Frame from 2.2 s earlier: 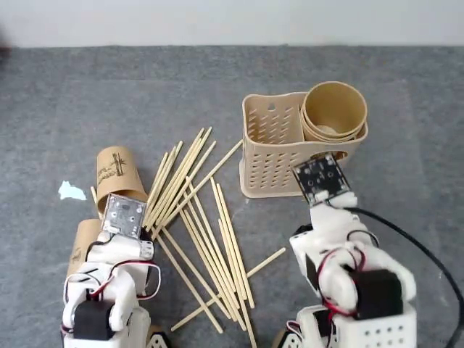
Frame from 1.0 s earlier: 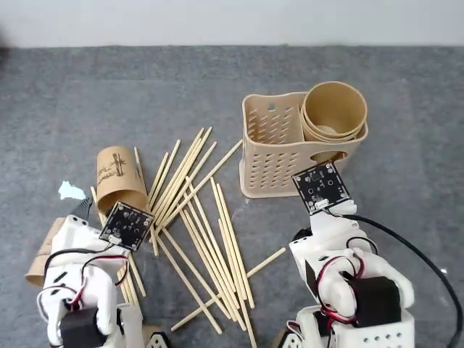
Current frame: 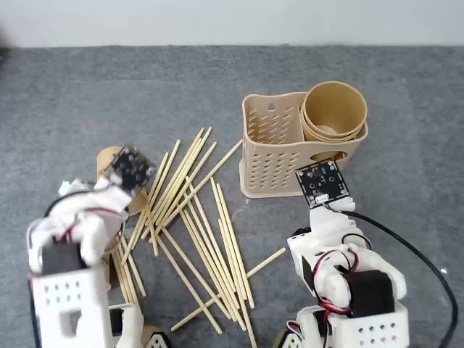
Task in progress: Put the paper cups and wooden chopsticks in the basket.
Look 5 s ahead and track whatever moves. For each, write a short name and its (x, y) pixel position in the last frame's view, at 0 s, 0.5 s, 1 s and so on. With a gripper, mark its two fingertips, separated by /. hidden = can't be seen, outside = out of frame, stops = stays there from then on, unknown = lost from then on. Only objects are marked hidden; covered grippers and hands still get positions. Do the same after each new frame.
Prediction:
brown paper cup with bamboo print: (120, 181) (120, 181) (119, 177) (102, 158) (135, 143) (209, 122) (300, 100) (345, 115) (351, 127) (351, 144) (342, 175)
left gripper: (81, 194)/(116, 209) (90, 181)/(115, 197) (99, 184)/(109, 191) (82, 160)/(91, 165) (100, 132)/(109, 134) (167, 96)/(176, 97) (260, 71)/(271, 72) (311, 81)/(326, 84) (314, 68)/(346, 79) (287, 42)/(336, 62) (237, 54)/(286, 71)
right gripper: (302, 231)/(311, 229) (302, 231)/(311, 229) (302, 231)/(311, 229) (304, 230)/(313, 228) (318, 226)/(327, 225) (367, 215)/(376, 216) (386, 221)/(395, 223) (384, 222)/(393, 224) (384, 222)/(393, 224) (380, 223)/(392, 225) (369, 225)/(390, 228)

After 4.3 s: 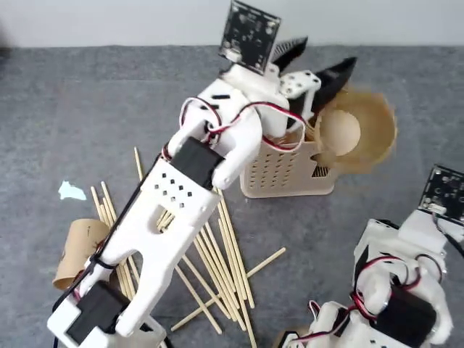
brown paper cup with bamboo print: (355, 131) (346, 163) (336, 194) (327, 225) (329, 223) (346, 213) (390, 195) (418, 146) (403, 103) (376, 89) (362, 86)
left gripper: (307, 38)/(356, 58) (257, 50)/(306, 67) (207, 61)/(256, 77) (157, 73)/(207, 86) (143, 78)/(192, 88) (138, 81)/(186, 89) (140, 84)/(187, 92) (127, 91)/(172, 97) (101, 96)/(147, 97) (86, 101)/(133, 100) (88, 106)/(135, 106)
right gripper: (384, 222)/(393, 224) (374, 224)/(391, 227) (363, 227)/(388, 230) (352, 229)/(386, 233) (342, 230)/(375, 232) (345, 226)/(364, 227) (378, 216)/(387, 215) (408, 177)/(416, 175) (406, 135)/(413, 130) (391, 115)/(396, 108) (381, 113)/(387, 102)

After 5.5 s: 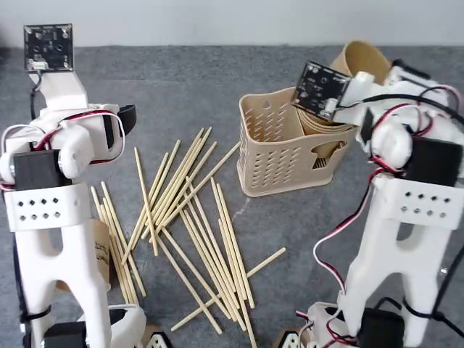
brown paper cup with bamboo print: (355, 77) (334, 101) stops
brown paper cup with bamboo print: (83, 257) (83, 257) (83, 257) (83, 257) (83, 257) (84, 253) (84, 246) (85, 239) (99, 221) (136, 188) (195, 151)
left gripper: (88, 106)/(135, 106) (73, 107)/(119, 106) (60, 160)/(96, 168) (47, 212)/(73, 230) (49, 253)/(71, 274) (56, 260)/(75, 278) (60, 248)/(74, 262) (63, 236)/(73, 247) (74, 213)/(83, 221) (107, 172)/(116, 176) (162, 122)/(172, 125)
right gripper: (373, 109)/(392, 72) (341, 120)/(357, 83) (337, 129)/(357, 98) (333, 138)/(357, 114) (332, 141)/(357, 120) (332, 150)/(358, 129) (333, 165)/(361, 145) (333, 179)/(364, 160) (353, 206)/(382, 196) (370, 224)/(395, 221) (379, 217)/(395, 217)

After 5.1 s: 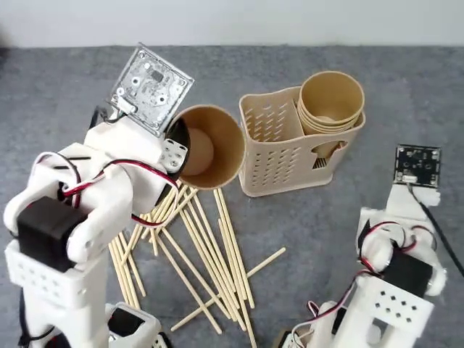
brown paper cup with bamboo print: (331, 103) (331, 103) (331, 103) (323, 103) (315, 103) stops
brown paper cup with bamboo print: (204, 147) (204, 146) (202, 151) (202, 152) (202, 153) (204, 150) (238, 97) (301, 88) (329, 88) (332, 91) (320, 90)
beige perforated basket: (296, 140) (296, 140) (296, 140) (289, 139) (282, 138) stops
stack of brown paper cups: (330, 115) (330, 115) (330, 115) (322, 115) (313, 115) stops
left gripper: (171, 117)/(181, 120) (171, 116)/(181, 119) (170, 120)/(180, 123) (170, 121)/(180, 124) (170, 123)/(180, 125) (170, 120)/(180, 123) (199, 69)/(209, 70) (266, 61)/(276, 62) (293, 59)/(312, 65) (288, 57)/(329, 72) (271, 50)/(315, 66)
right gripper: (381, 213)/(394, 213) (388, 172)/(397, 171) (392, 153)/(401, 153) (362, 154)/(371, 153) (333, 154)/(341, 153) (314, 162)/(323, 160) (351, 173)/(360, 172) (358, 184)/(366, 183) (360, 191)/(368, 191) stops

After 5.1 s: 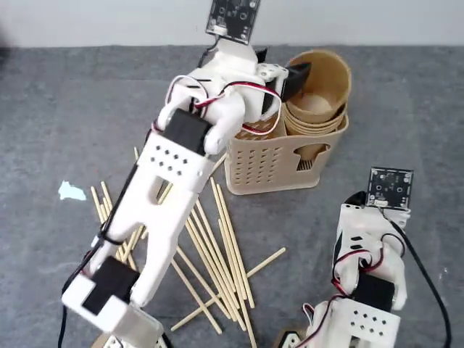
brown paper cup with bamboo print: (317, 89) (316, 97) stops
left gripper: (267, 49)/(311, 64) (263, 47)/(303, 59) (173, 73)/(212, 80) (84, 98)/(121, 102) (43, 117)/(79, 118) (40, 126)/(75, 125) (33, 135)/(68, 134) (30, 164)/(65, 162) (48, 194)/(77, 193) (59, 219)/(78, 217) (62, 220)/(80, 222)
right gripper: (360, 193)/(368, 192) (360, 193)/(368, 192) (344, 161)/(351, 160) (328, 128)/(335, 128) (314, 96)/(321, 96) (312, 89)/(319, 90) (299, 101)/(308, 101) (252, 167)/(265, 162) (232, 209)/(251, 199) (218, 222)/(237, 212) (213, 224)/(231, 216)

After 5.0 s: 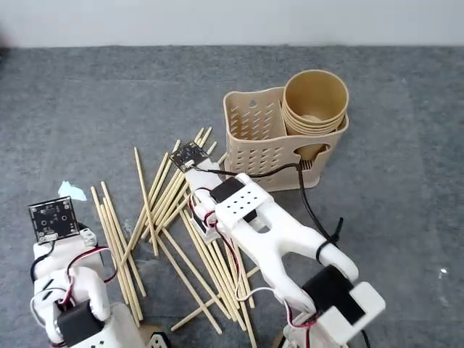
wooden chopstick: (229, 239) (229, 238) (230, 237) (229, 222) (219, 168) (227, 89) (248, 44) (247, 57) (241, 93) (241, 119) (241, 119)
wooden chopstick: (236, 246) (236, 245) (237, 246) (235, 233) (226, 179) (232, 100) (249, 54) (249, 68) (244, 105) (239, 138) (239, 141)
right gripper: (213, 224)/(231, 216) (215, 217)/(228, 212) (215, 211)/(224, 207) (208, 190)/(216, 186) (199, 135)/(207, 132) (216, 57)/(225, 54) (241, 8)/(251, 7) (246, 22)/(264, 21) (246, 59)/(278, 57) (216, 126)/(246, 116) (201, 197)/(225, 183)

